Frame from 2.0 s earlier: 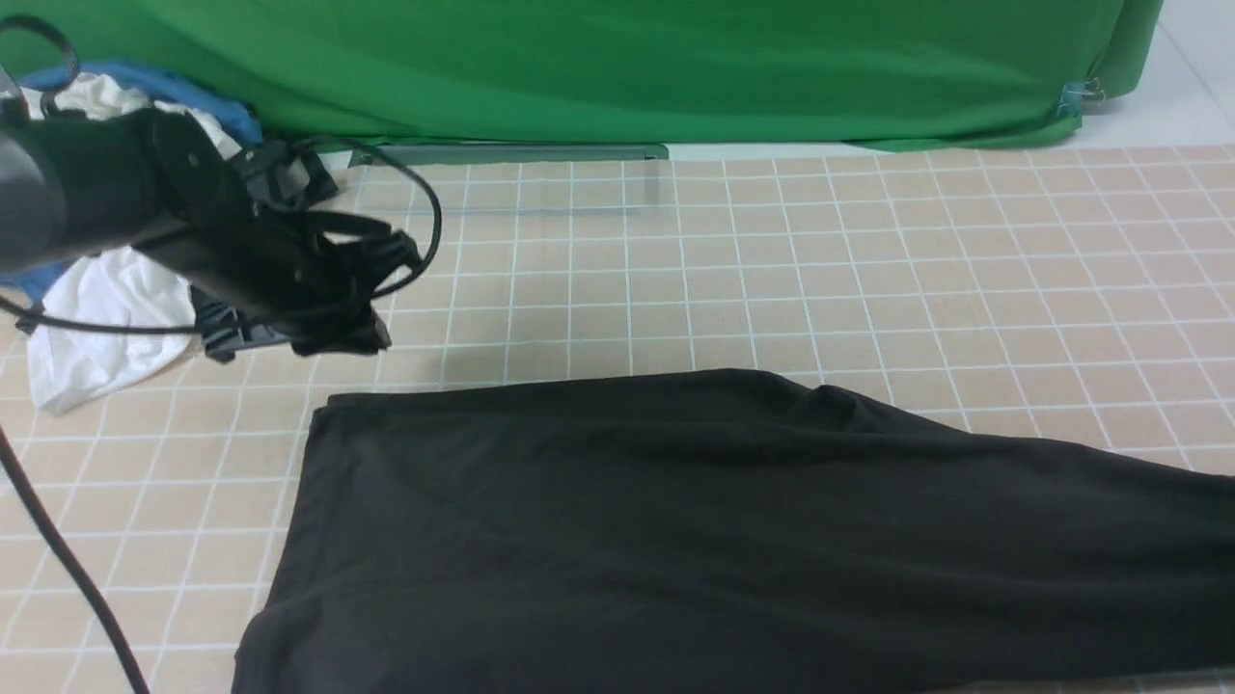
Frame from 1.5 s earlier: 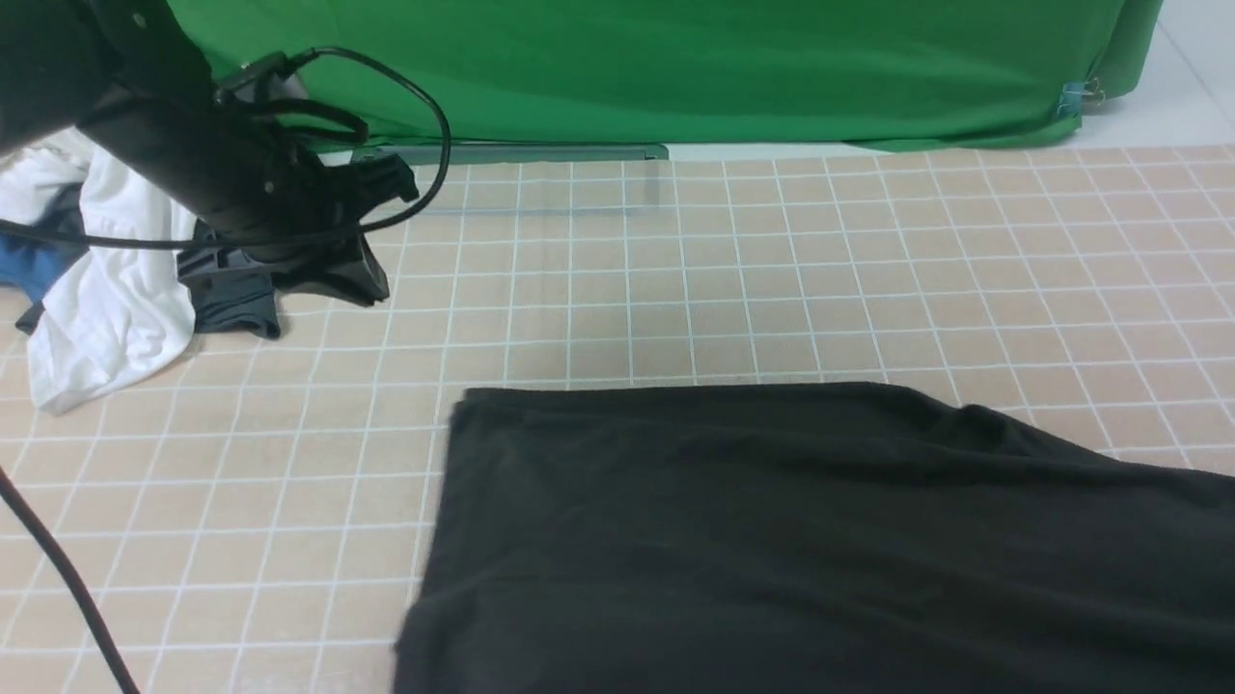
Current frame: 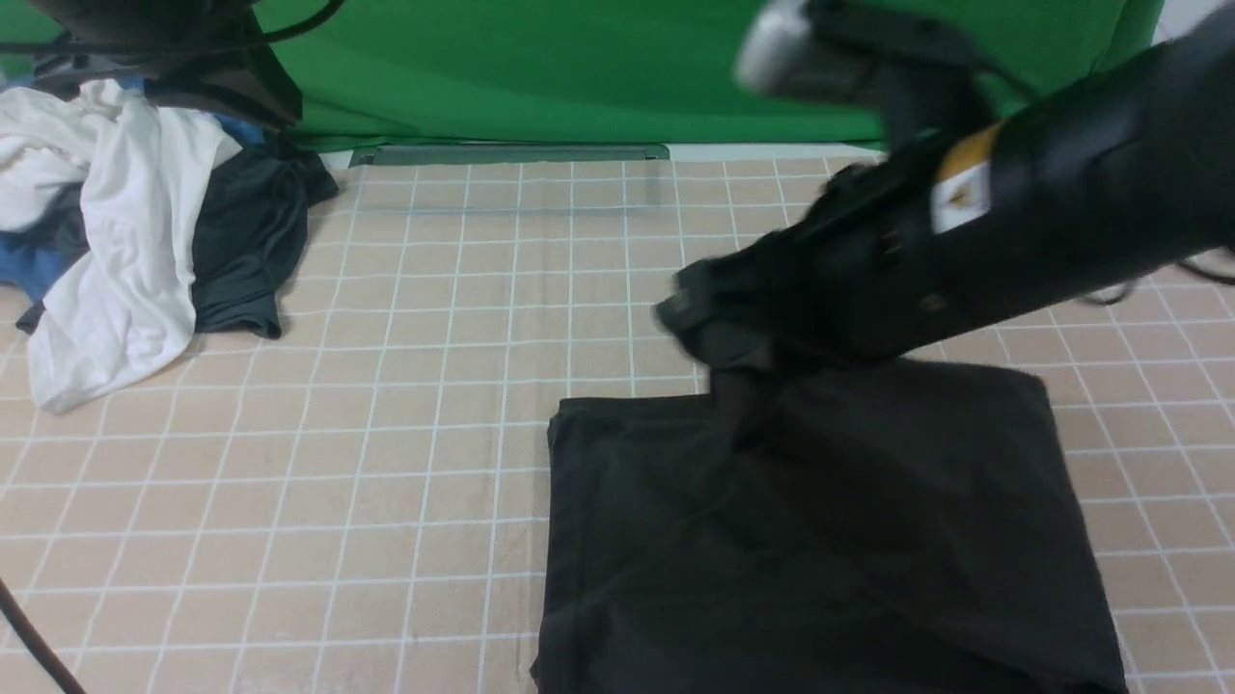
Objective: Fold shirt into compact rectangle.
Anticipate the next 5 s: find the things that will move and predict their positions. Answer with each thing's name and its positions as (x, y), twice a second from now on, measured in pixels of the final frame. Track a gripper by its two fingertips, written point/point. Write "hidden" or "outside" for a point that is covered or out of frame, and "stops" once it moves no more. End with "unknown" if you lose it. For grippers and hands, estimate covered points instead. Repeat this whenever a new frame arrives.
robot's left gripper: (286, 108)/(289, 107) (287, 108)/(289, 107) (292, 106)/(294, 105) (292, 106)/(294, 105) (292, 106)/(294, 105) (292, 106)/(294, 105) (282, 109)/(284, 109) (286, 107)/(288, 106) (280, 108)/(283, 108) (268, 112)/(271, 112) (338, 331)/(340, 330)
robot's right gripper: (701, 352)/(716, 353) (594, 516)/(634, 511) (772, 332)/(780, 329) outside outside outside outside outside outside outside outside

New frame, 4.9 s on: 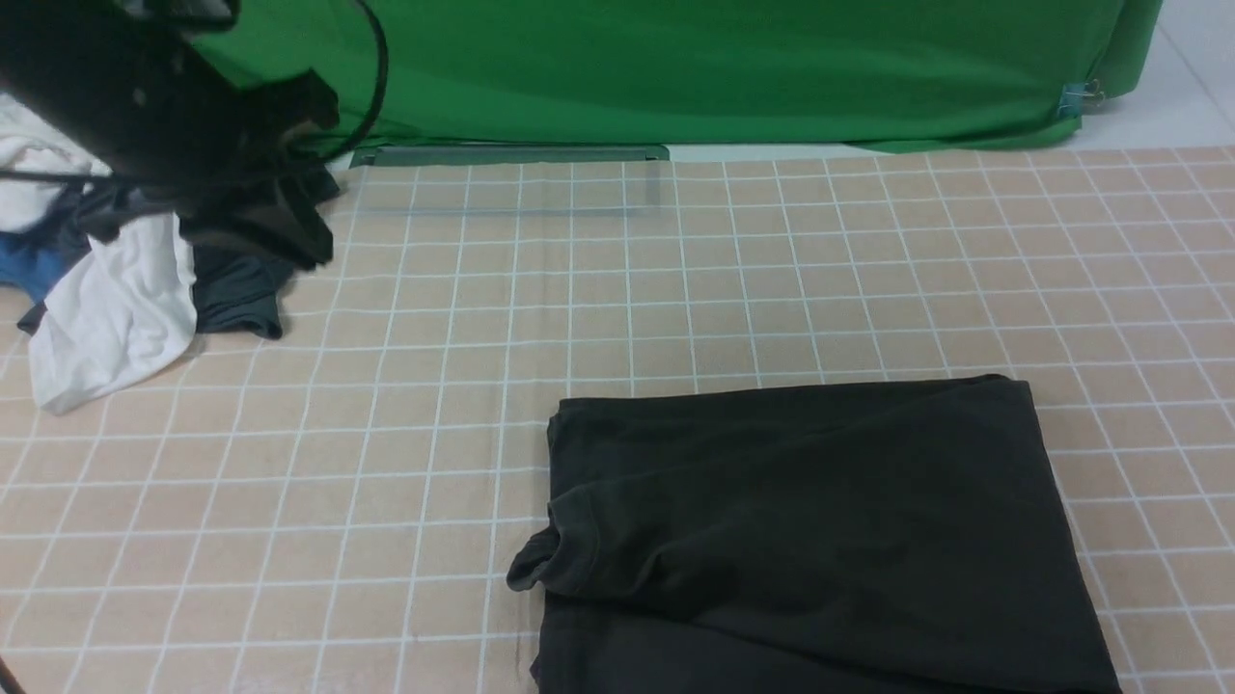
dark grey shirt: (814, 544) (814, 544) (814, 544) (814, 544) (814, 544) (814, 544) (778, 534) (714, 505) stops
robot's left gripper: (319, 255)/(322, 254) (471, 445)/(474, 444) (605, 550)/(608, 550) (540, 574)/(549, 573) (504, 432)/(565, 416) (549, 455)/(603, 441) (541, 415)/(545, 414) (501, 364)/(505, 364) (467, 311)/(511, 302) (413, 156)/(418, 155) (333, 433)/(335, 433)

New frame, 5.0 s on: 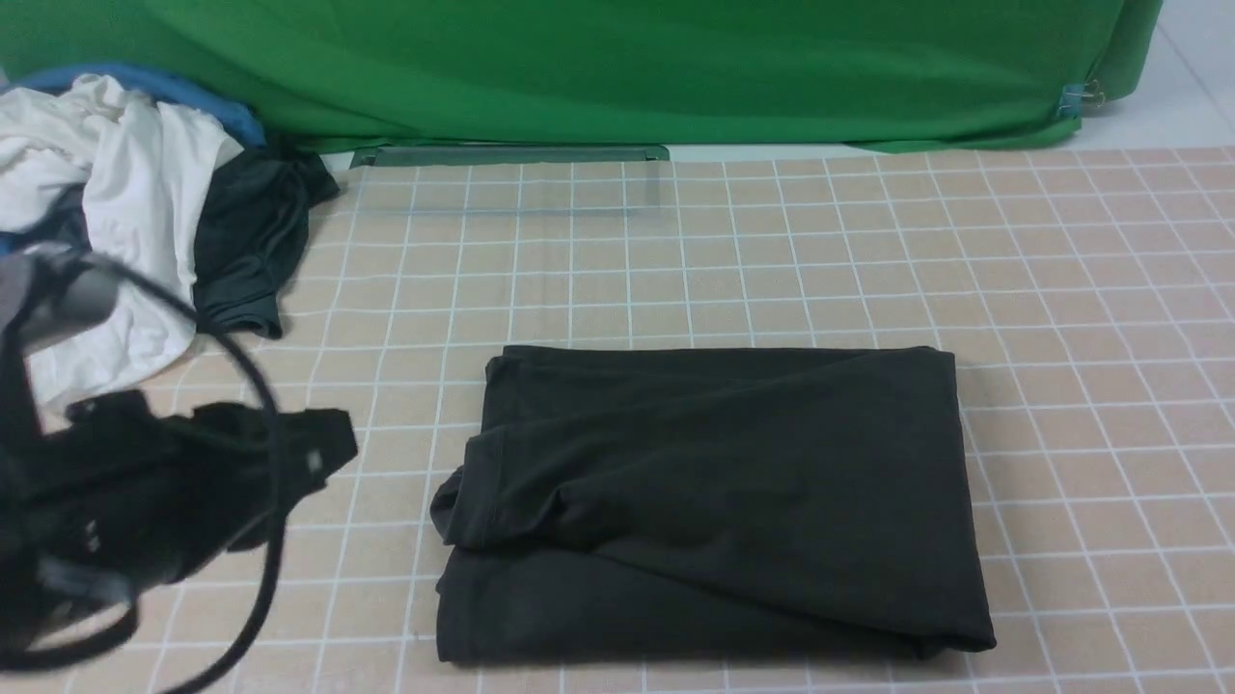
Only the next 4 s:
robot's left gripper: (333, 433)/(335, 433) (215, 418)/(218, 418) (171, 424)/(174, 425) (38, 561)/(41, 560) (65, 601)/(68, 601) stops

